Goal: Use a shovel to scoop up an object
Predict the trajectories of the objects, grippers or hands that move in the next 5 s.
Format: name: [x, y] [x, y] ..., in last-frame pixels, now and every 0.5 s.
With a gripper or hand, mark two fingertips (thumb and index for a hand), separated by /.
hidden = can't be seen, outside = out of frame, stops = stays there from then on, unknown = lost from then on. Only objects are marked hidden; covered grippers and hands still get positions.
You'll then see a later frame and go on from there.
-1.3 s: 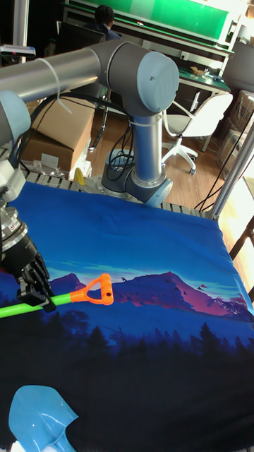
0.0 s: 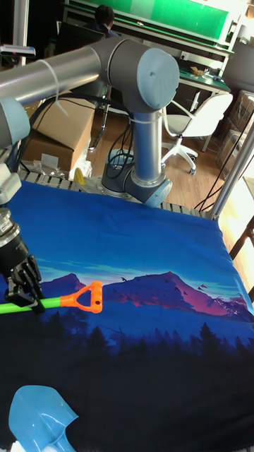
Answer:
orange shovel with green shaft: [51, 303] [47, 314] [44, 326] [40, 338] [40, 336] [41, 333] [42, 332] stops
black two-finger gripper: [39, 312]/[41, 300] [30, 320]/[34, 308] [21, 328]/[27, 315] [13, 336]/[21, 323] [8, 327]/[18, 316] [4, 319]/[15, 309] [0, 312]/[13, 303] outside outside outside outside

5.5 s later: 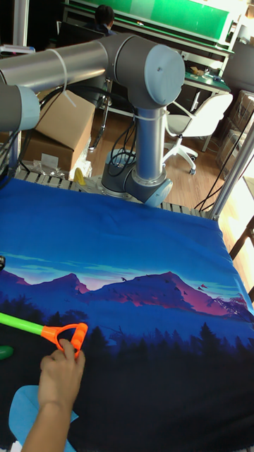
orange shovel with green shaft: [42, 331] [42, 333] [42, 335] [42, 338] [47, 339] [55, 338] [58, 340] [58, 345] stops
light blue shovel: [42, 420] [40, 421] [38, 422] [38, 423] [36, 424] [33, 425] stops
human hand: [81, 352]/[63, 340] [82, 353]/[66, 342] [84, 355]/[69, 344] [85, 359]/[70, 348] [99, 360]/[83, 353] [123, 359]/[104, 358] outside outside outside outside outside

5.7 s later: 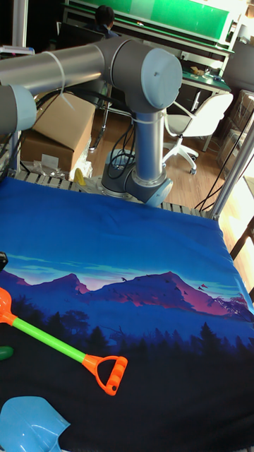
black two-finger gripper: outside outside outside outside outside outside [3, 311]/[17, 294] [10, 317]/[30, 298] [17, 323]/[39, 303] [23, 329]/[43, 307] [30, 335]/[48, 311]

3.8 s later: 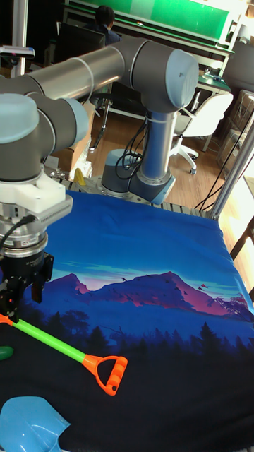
orange shovel with green shaft: [58, 345] [58, 345] [58, 345] [58, 345] [58, 345] [58, 345] [58, 345] [58, 345] [58, 343] [59, 339] [62, 332]
black two-finger gripper: [14, 321]/[37, 301] [21, 327]/[42, 305] [27, 333]/[46, 309] [33, 339]/[50, 314] [35, 345]/[51, 319] [38, 351]/[53, 323] [43, 354]/[56, 328] [49, 353]/[59, 335] [52, 350]/[59, 337] [54, 345]/[59, 335] [59, 339]/[63, 329]

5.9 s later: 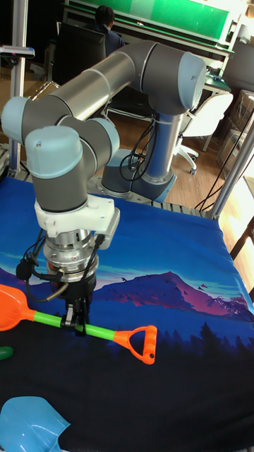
orange shovel with green shaft: [74, 325] [68, 327] [64, 328] [65, 331] [66, 333] [74, 339] [92, 350] [106, 357] [118, 364] [125, 367] [123, 366]
black two-finger gripper: [81, 334]/[83, 323] [70, 335]/[74, 324] [62, 335]/[66, 325] [63, 338]/[67, 327] [64, 340]/[68, 329] [77, 347]/[80, 336] [107, 361]/[110, 350] [125, 368]/[126, 357] [139, 373]/[139, 362] [146, 376]/[146, 364] [143, 374]/[143, 362]

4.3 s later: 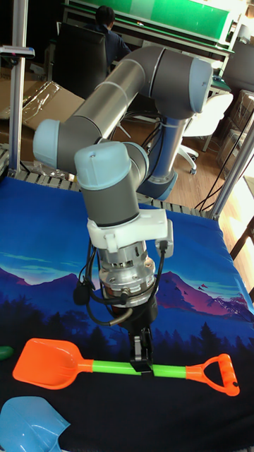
orange shovel with green shaft: [126, 368] [124, 367] [122, 365] [120, 364] [114, 362] [109, 360] [97, 354] [87, 348] [79, 342] [73, 336] [71, 338]
green toy cucumber: [6, 353] [6, 353] [6, 353] [6, 353] [5, 352] [5, 351] [2, 342] hidden hidden hidden hidden
black two-finger gripper: [147, 377]/[147, 365] [144, 375]/[144, 363] [141, 373]/[141, 361] [139, 371]/[139, 359] [133, 369]/[133, 357] [127, 368]/[127, 356] [116, 361]/[116, 349] [103, 355]/[103, 343] [89, 349]/[90, 337] [75, 343]/[75, 331] [70, 345]/[71, 333]

